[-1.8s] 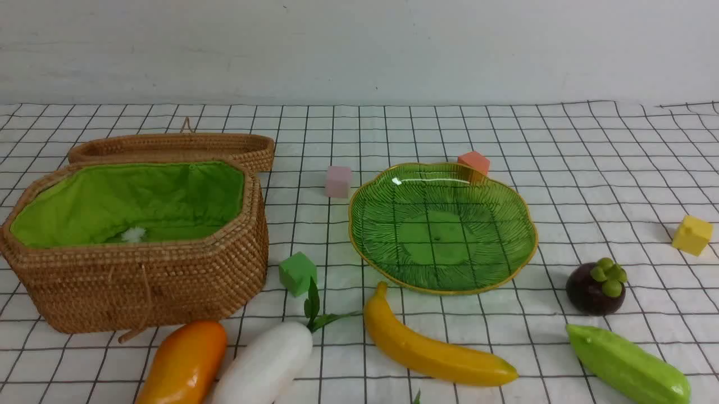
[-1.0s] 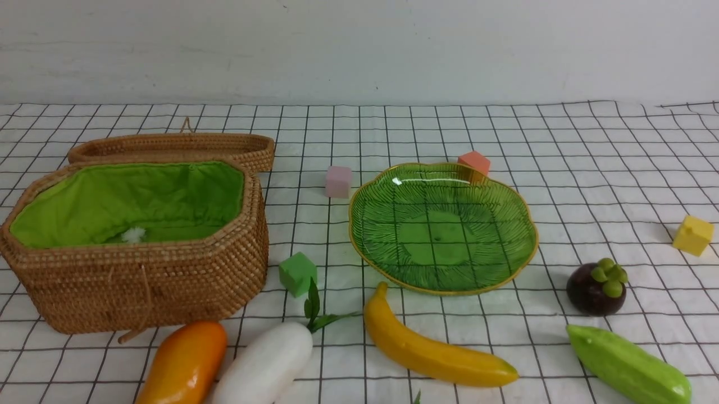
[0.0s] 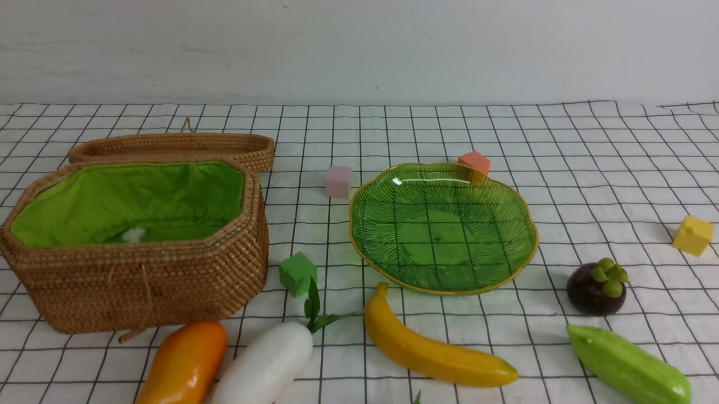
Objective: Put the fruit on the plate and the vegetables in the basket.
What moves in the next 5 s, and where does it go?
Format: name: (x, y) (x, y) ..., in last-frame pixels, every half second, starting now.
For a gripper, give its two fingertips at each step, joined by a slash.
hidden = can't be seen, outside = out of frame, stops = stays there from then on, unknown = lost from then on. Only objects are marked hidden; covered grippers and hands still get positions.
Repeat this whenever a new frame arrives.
orange mango: (183, 367) (183, 367) (178, 370) (156, 375) (244, 285) (349, 228) (412, 233) (434, 242) (433, 242) stops
red-orange carrot with leaves: hidden hidden hidden hidden hidden hidden hidden hidden hidden (339, 385) (200, 225)
robot's left gripper: outside (41, 337)/(76, 329) (127, 353)/(196, 363) (153, 356)/(209, 368) (189, 303)/(252, 307) (393, 181)/(444, 181) (397, 222)/(442, 225) (355, 171)/(410, 176) (325, 403)/outside outside (200, 126)/(229, 158)

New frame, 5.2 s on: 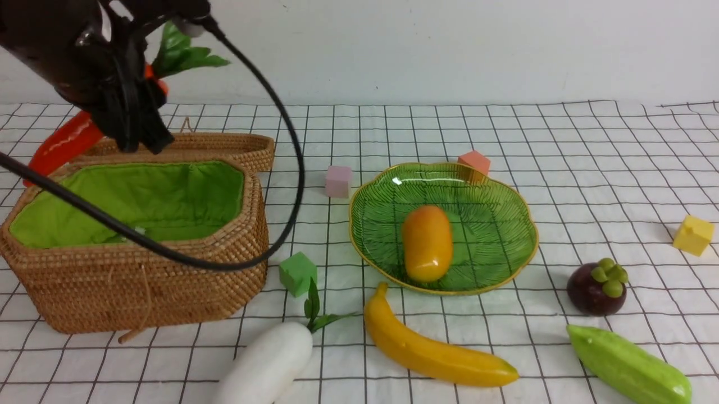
red-orange carrot with leaves: (107, 118) (151, 215) hidden (160, 235) stops
white radish with leaves: (266, 364) (266, 364) (266, 364) (265, 343) (207, 277) (112, 186) (121, 216) (122, 222) stops
robot's left gripper: (114, 89)/(142, 120) (115, 154)/(157, 205) (247, 294)/(296, 324) (249, 375)/(283, 400) (151, 109)/(187, 149) (90, 171)/(138, 202) (32, 113)/(91, 135) outside outside outside outside

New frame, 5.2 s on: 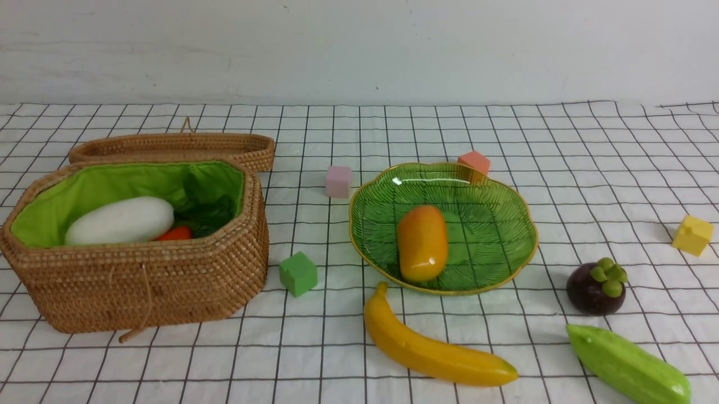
light green cucumber: (628, 365) (628, 365) (628, 365) (628, 365) (628, 365) (625, 364) (576, 328) (333, 199) (175, 166) (191, 208) (191, 208)
robot's right gripper: outside outside outside outside outside (622, 340)/(670, 317) (579, 369)/(604, 350) (267, 143)/(295, 117) (150, 187)/(188, 164) (236, 126)/(276, 90) (409, 345)/(429, 301)

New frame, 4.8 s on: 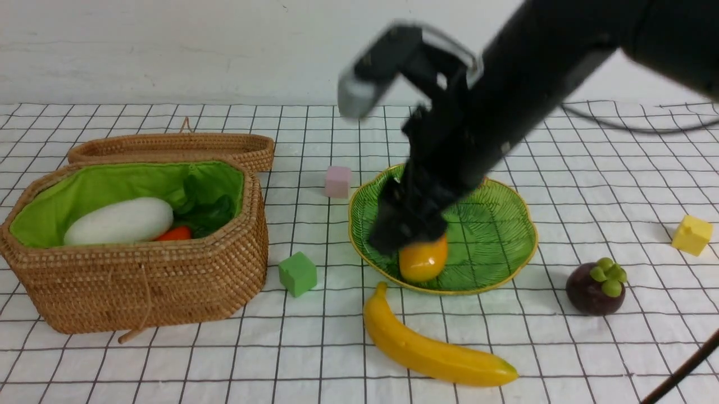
yellow banana: (430, 350) (430, 350) (364, 283) (365, 178) (398, 204) (416, 213) (416, 212) (416, 212) (414, 211) stops
dark purple mangosteen: (597, 287) (597, 287) (597, 287) (597, 287) (597, 287) (597, 287) (582, 265) (546, 210) (507, 193) (474, 233) (469, 261)
robot's right gripper: (375, 239)/(400, 195) (413, 387)/(430, 348) (341, 299)/(363, 289) (350, 154)/(370, 170) (365, 167)/(398, 195) (551, 143)/(608, 154) (579, 272)/(633, 285) (562, 268)/(608, 281) (462, 193)/(502, 198) (459, 210)/(506, 216) (585, 162)/(627, 163)

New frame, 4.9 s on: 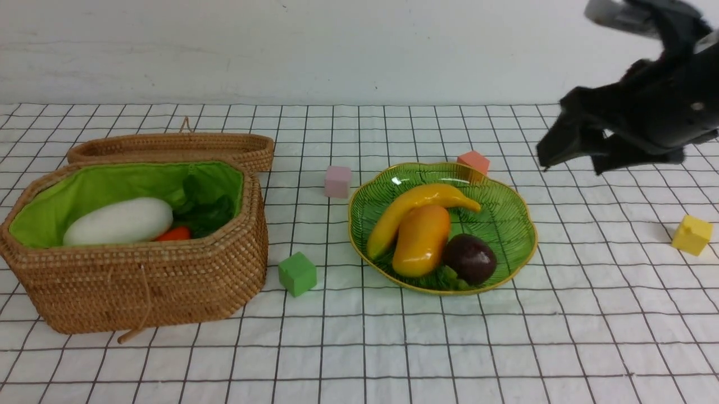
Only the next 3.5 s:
robot's right gripper: (540, 155)/(588, 160) (683, 241)/(683, 241) outside outside outside stops

